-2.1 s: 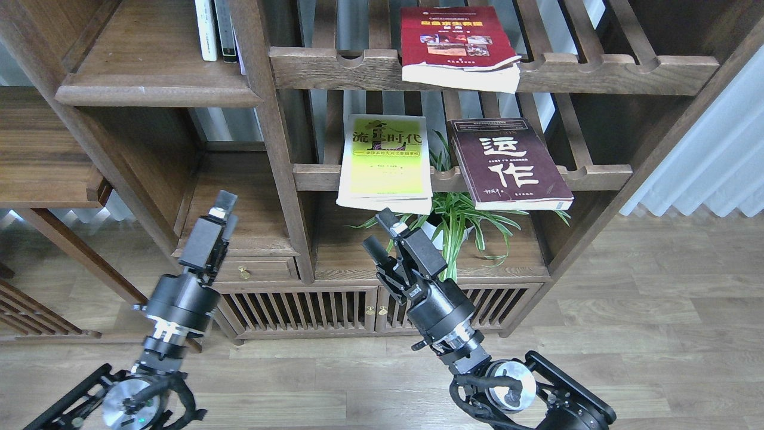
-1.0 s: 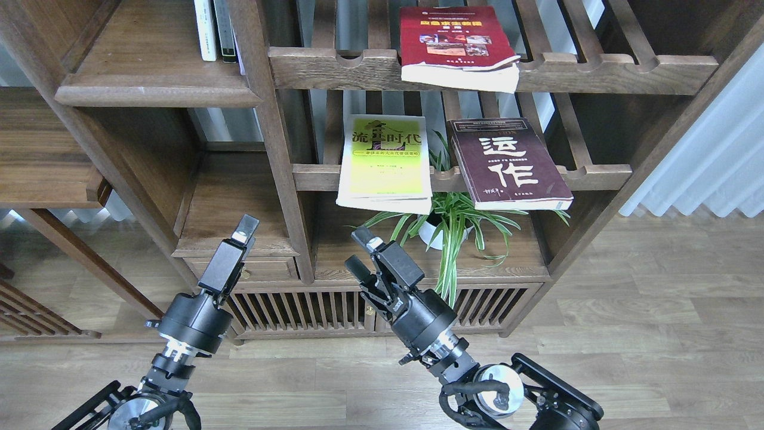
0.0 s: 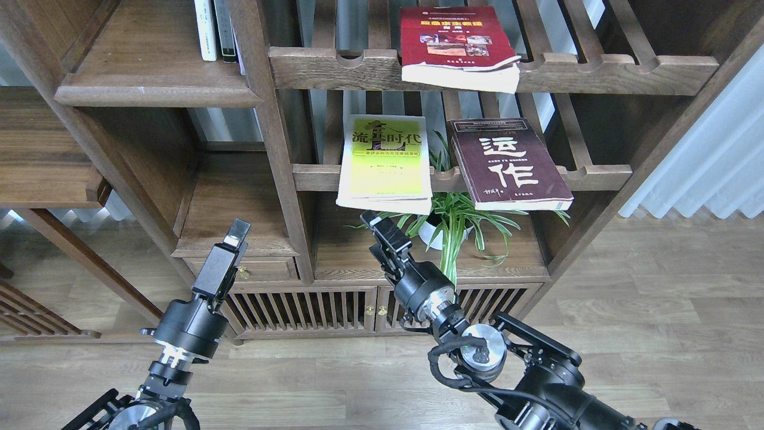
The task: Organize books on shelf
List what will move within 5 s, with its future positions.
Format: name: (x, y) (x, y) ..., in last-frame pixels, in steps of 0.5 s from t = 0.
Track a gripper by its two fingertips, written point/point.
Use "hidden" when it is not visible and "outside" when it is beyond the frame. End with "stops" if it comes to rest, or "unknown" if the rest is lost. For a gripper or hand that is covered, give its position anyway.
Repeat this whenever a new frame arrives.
yellow-green book: (384, 162) (384, 162) (384, 162) (384, 162) (384, 162) (384, 162) (384, 162) (381, 158) (367, 159) (363, 165) (367, 186)
robot's left gripper: (223, 218)/(279, 244) (225, 222)/(280, 248) (230, 223)/(285, 249) (234, 223)/(289, 250) (237, 227)/(291, 252) (239, 225)/(294, 250) (238, 223)/(292, 249) (234, 224)/(289, 249) (227, 220)/(282, 244) (211, 210)/(269, 232) (201, 203)/(261, 224)
robot's right gripper: (394, 218)/(354, 243) (404, 202)/(363, 220) (418, 200)/(377, 214) (427, 193)/(387, 208) (426, 189)/(388, 203) (418, 188)/(390, 198) (402, 186)/(399, 187) (401, 177)/(399, 178) (383, 173)/(380, 174) (381, 183)/(378, 184) (391, 212)/(388, 214)

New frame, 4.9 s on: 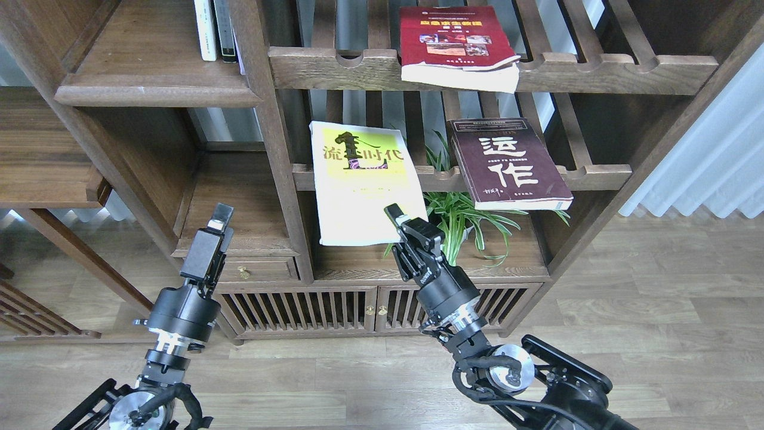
yellow-green book: (366, 183) (370, 200) (373, 216) (339, 234) (311, 257) (292, 271) (281, 279) (282, 284) (283, 285) (283, 278) (281, 276)
robot's left gripper: (206, 205)/(264, 227) (181, 199)/(241, 219) (165, 202)/(225, 221) (219, 221)/(269, 248) (207, 242)/(252, 272) (212, 240)/(256, 272) (235, 248)/(275, 282) (241, 265)/(274, 299) (252, 261)/(278, 288) (272, 250)/(278, 256) (272, 259)/(275, 264)
robot's right gripper: (389, 210)/(386, 211) (399, 230)/(396, 231) (398, 244)/(394, 245) (366, 258)/(363, 260) (341, 278)/(338, 281) (323, 287)/(320, 290) (316, 299)/(312, 303) (314, 301)/(310, 304) (316, 302)/(312, 306) (314, 300)/(310, 303) (315, 293)/(312, 297)

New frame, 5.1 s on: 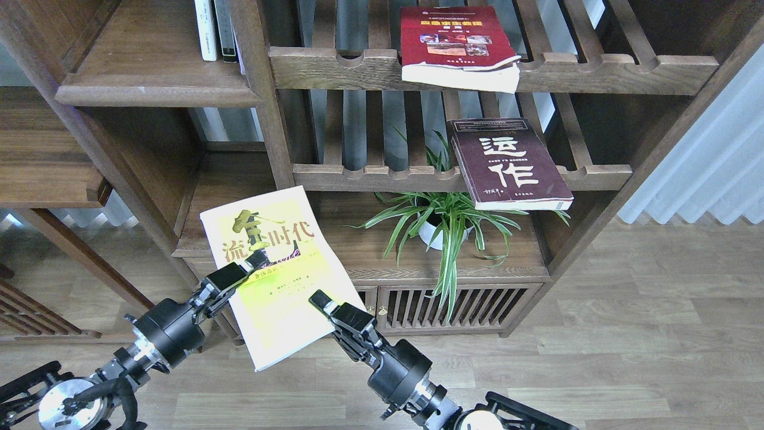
yellow-green book: (281, 276) (276, 275) (275, 274) (266, 270) (232, 252) (169, 199) (138, 166) (115, 130) (72, 58) (34, 17) (44, 0)
robot's left gripper: (270, 260)/(274, 264) (255, 267)/(259, 271) (254, 268)/(257, 273) (249, 263)/(251, 265) (212, 246)/(213, 248) (159, 184)/(161, 187) (116, 135)/(118, 138) (85, 80)/(88, 82) outside/(25, 3) outside outside
robot's right gripper: (316, 293)/(313, 296) (330, 280)/(327, 283) (341, 271)/(318, 292) (354, 270)/(323, 300) (353, 272)/(322, 302) (357, 276)/(326, 306) stops

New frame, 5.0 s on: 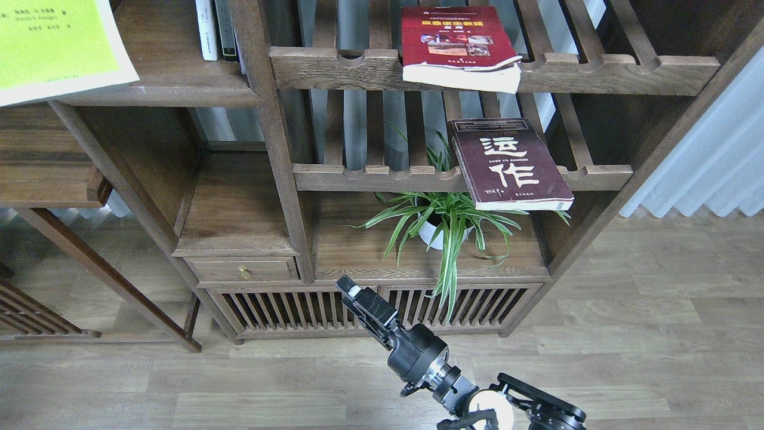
yellow-green book: (43, 0) (57, 0) (68, 0) (77, 0) (77, 0) (97, 0) (108, 0) (101, 0) (119, 0) (127, 0) (138, 0)
robot's right gripper: (359, 273)/(329, 303) (355, 273)/(326, 304) (352, 277)/(324, 309) (350, 286)/(322, 319) (350, 286)/(322, 319) (349, 286)/(321, 319) (349, 286)/(320, 319) (347, 290)/(319, 324) stops

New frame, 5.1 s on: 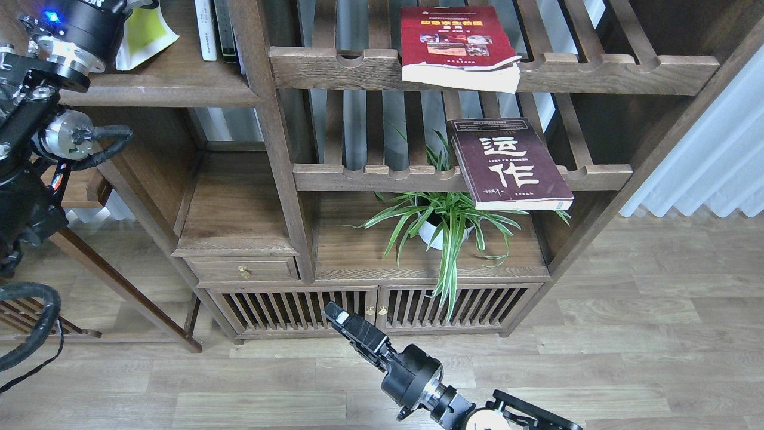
yellow-green book: (140, 0) (147, 2) (147, 6) (146, 14) stops
robot's left gripper: outside outside outside outside outside outside outside outside/(314, 12) (292, 31)/(359, 80) (327, 91)/(379, 141) (329, 87)/(380, 137)
robot's right gripper: (347, 296)/(319, 329) (347, 296)/(319, 329) (347, 295)/(319, 329) (352, 284)/(322, 316) (387, 235)/(353, 260) (420, 212)/(383, 232) (439, 208)/(402, 225) (457, 195)/(417, 211) (476, 187)/(430, 202) (506, 193)/(458, 203) (523, 205)/(477, 212)

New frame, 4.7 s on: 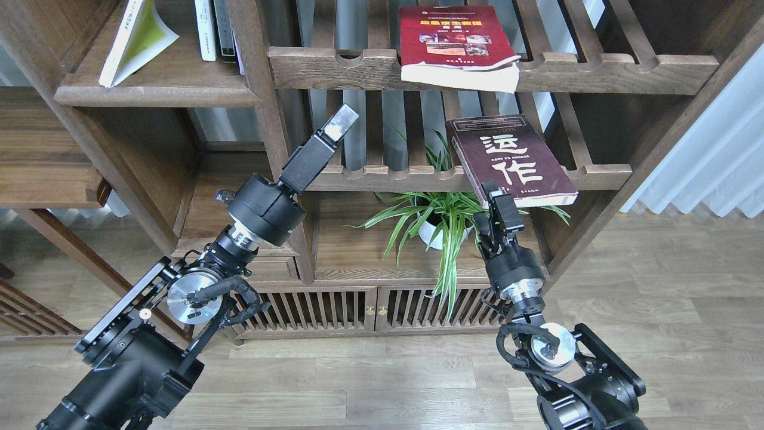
maroon book with large white characters: (512, 161) (512, 161) (512, 161) (512, 161) (512, 160) (515, 151) (523, 146) (494, 165) (434, 188) (377, 210) (345, 236)
robot's left gripper: (327, 90)/(379, 140) (333, 88)/(383, 139) (333, 91)/(384, 142) (332, 92)/(383, 143) (341, 95)/(390, 148) (342, 109)/(390, 162) (331, 157)/(378, 200) (307, 177)/(355, 215) (266, 203)/(314, 236) (274, 216)/(320, 249) (284, 222)/(329, 257)
robot's right gripper: (508, 205)/(461, 214) (534, 198)/(488, 204) (537, 184)/(491, 190) (526, 182)/(492, 186) (522, 179)/(499, 181) (528, 167)/(523, 167) (538, 157)/(535, 156) (507, 185)/(506, 185) (448, 204)/(446, 204) (400, 222)/(399, 222) (372, 248)/(370, 249)

